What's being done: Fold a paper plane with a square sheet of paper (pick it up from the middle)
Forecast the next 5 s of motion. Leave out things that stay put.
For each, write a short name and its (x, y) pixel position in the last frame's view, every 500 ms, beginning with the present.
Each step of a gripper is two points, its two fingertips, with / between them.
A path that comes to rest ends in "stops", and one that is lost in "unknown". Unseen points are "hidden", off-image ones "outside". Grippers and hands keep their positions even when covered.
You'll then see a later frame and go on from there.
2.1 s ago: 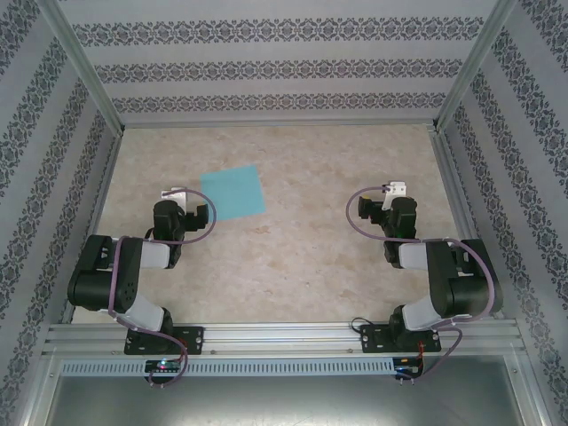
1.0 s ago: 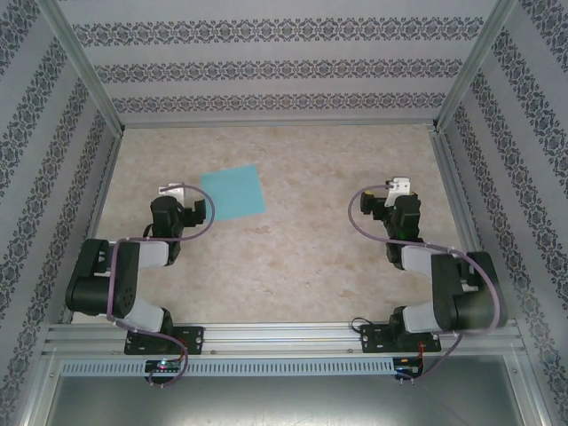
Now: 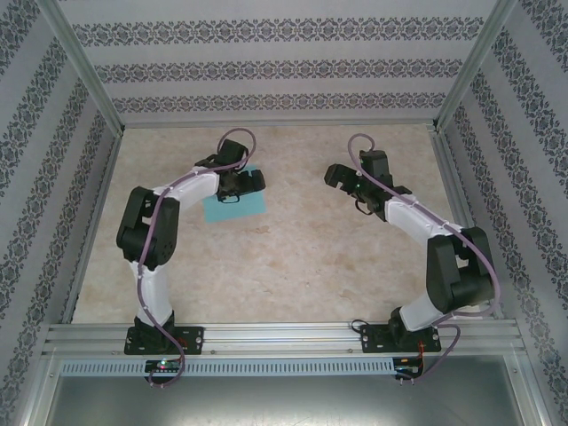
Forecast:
turquoise square paper sheet: (233, 193) (245, 197) (280, 213) (288, 217) (288, 217) (296, 226) (304, 236) (300, 234) (296, 233) (292, 231) (257, 216)
robot's left gripper: (232, 192)/(258, 185) (246, 207)/(272, 199) (287, 226)/(312, 215) (219, 198)/(240, 178) (203, 209)/(226, 190) (203, 209)/(225, 191) (205, 211)/(227, 192) (206, 210)/(228, 192) (206, 210)/(228, 192) (209, 212)/(230, 193) (223, 219)/(238, 199)
robot's right gripper: (331, 174)/(356, 185) (329, 178)/(354, 190) (331, 188)/(356, 199) (268, 210)/(290, 215) (256, 226)/(278, 229) (275, 249)/(298, 249) (285, 233)/(315, 230) (287, 237)/(316, 233) (291, 237)/(316, 234) (279, 230)/(288, 231) (254, 210)/(261, 215)

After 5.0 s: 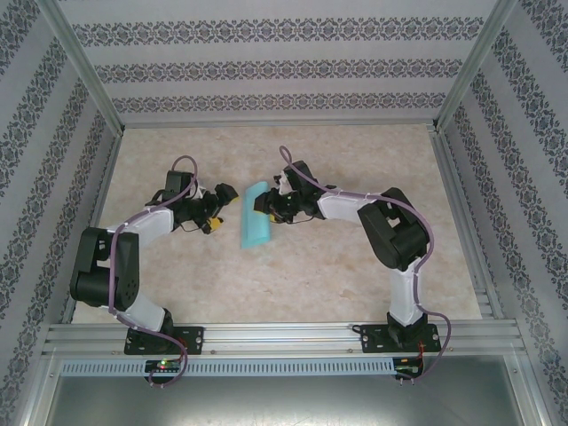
turquoise square paper sheet: (257, 216) (262, 217) (262, 217) (261, 216) (261, 216) (265, 222) (269, 226) (268, 232) stops
robot's left gripper: (223, 219)/(238, 199) (242, 218)/(250, 206) (250, 218)/(255, 209) (252, 215)/(255, 210) (254, 214)/(255, 212) (253, 214)/(254, 214) (256, 219)/(257, 219) (256, 230)/(256, 229) (254, 230)/(254, 230) (253, 233)/(254, 232) (246, 225)/(254, 218)
robot's right gripper: (254, 210)/(261, 215) (260, 212)/(268, 219) (259, 212)/(267, 219) (258, 209)/(265, 216) (258, 209)/(265, 216) (263, 214)/(274, 223) (269, 217)/(283, 225) (274, 223)/(289, 228) (270, 226)/(282, 230) (274, 229)/(287, 233) (276, 230)/(288, 233)

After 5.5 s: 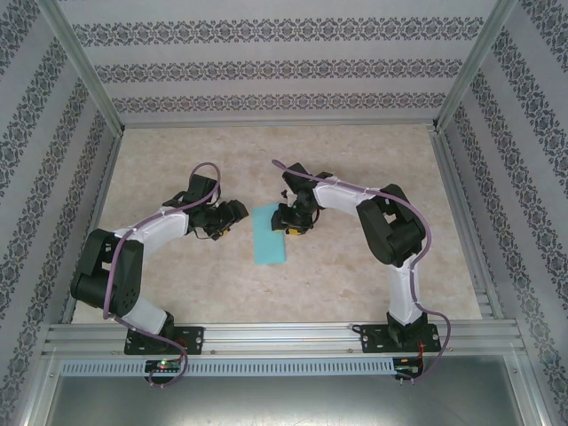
robot's left gripper: (230, 229)/(246, 217) (225, 229)/(249, 215) (240, 226)/(260, 215) (253, 227)/(263, 221) (259, 230)/(266, 226) (257, 237)/(263, 234) (257, 238)/(260, 237) stops
robot's right gripper: (277, 231)/(289, 233) (278, 232)/(290, 234) (277, 233)/(290, 235) (278, 233)/(290, 235) (278, 233)/(290, 235) (278, 233)/(290, 235) (279, 230)/(293, 232) (275, 220)/(275, 220) (267, 231)/(267, 231) (274, 232)/(274, 232) (289, 231)/(289, 231)

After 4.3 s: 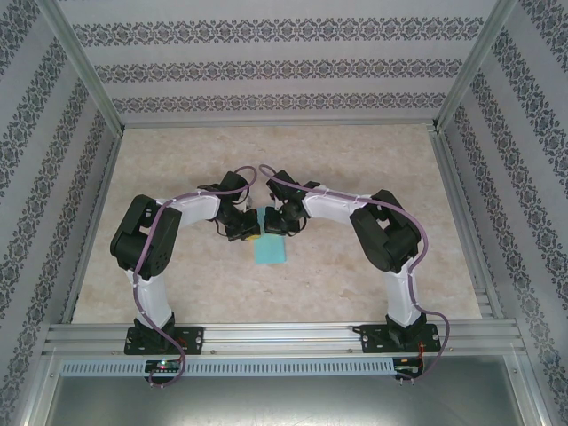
robot's right gripper: (270, 232)/(270, 232) (279, 232)/(279, 232) (283, 228)/(283, 228) (273, 226)/(273, 226) (293, 217)/(293, 217) (274, 217)/(274, 217) (297, 199)/(297, 199) (277, 226)/(277, 226) (278, 237)/(278, 237) (280, 243)/(280, 243) (273, 250)/(273, 250)

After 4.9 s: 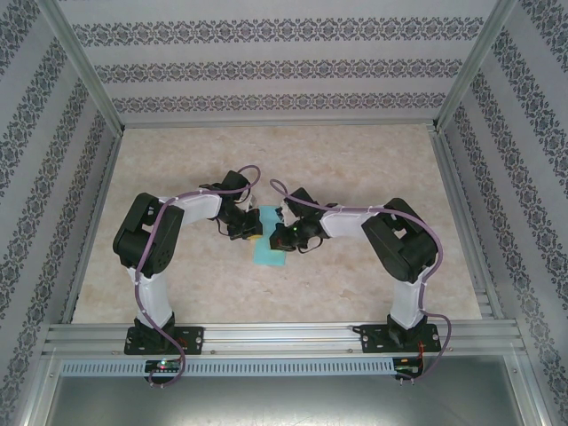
robot's left gripper: (259, 241)/(260, 240) (260, 241)/(261, 240) (260, 240)/(261, 240) (260, 240)/(261, 240) (262, 231)/(263, 231) (264, 228)/(264, 228) (279, 231)/(280, 231) (283, 237)/(284, 237) stops
robot's right gripper: (272, 248)/(272, 248) (286, 263)/(286, 263) (272, 249)/(272, 249) (281, 263)/(281, 263) (281, 228)/(281, 228) (275, 218)/(275, 218) (283, 223)/(283, 223) (283, 226)/(283, 226) (283, 225)/(283, 225) (283, 224)/(283, 224) (284, 220)/(284, 220)

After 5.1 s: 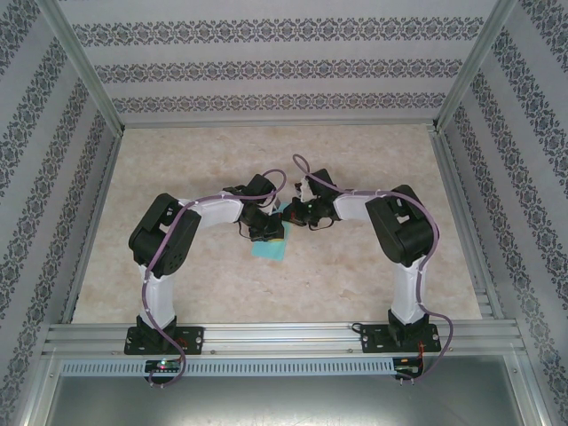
robot's left gripper: (281, 240)/(282, 240) (281, 241)/(282, 240) (282, 240)/(282, 240) (289, 233)/(289, 233) (287, 236)/(288, 236) (286, 239)/(287, 239) (286, 251)/(286, 251) (282, 258)/(282, 258) (287, 248)/(287, 248) (285, 252)/(285, 252) (284, 253)/(284, 253)
robot's right gripper: (285, 219)/(285, 219) (298, 197)/(298, 197) (285, 213)/(285, 213) (282, 212)/(282, 212) (282, 212)/(282, 212) (283, 213)/(283, 213) (283, 213)/(283, 213) (285, 213)/(285, 213) (294, 214)/(294, 214) (289, 215)/(289, 215) (284, 233)/(284, 233)

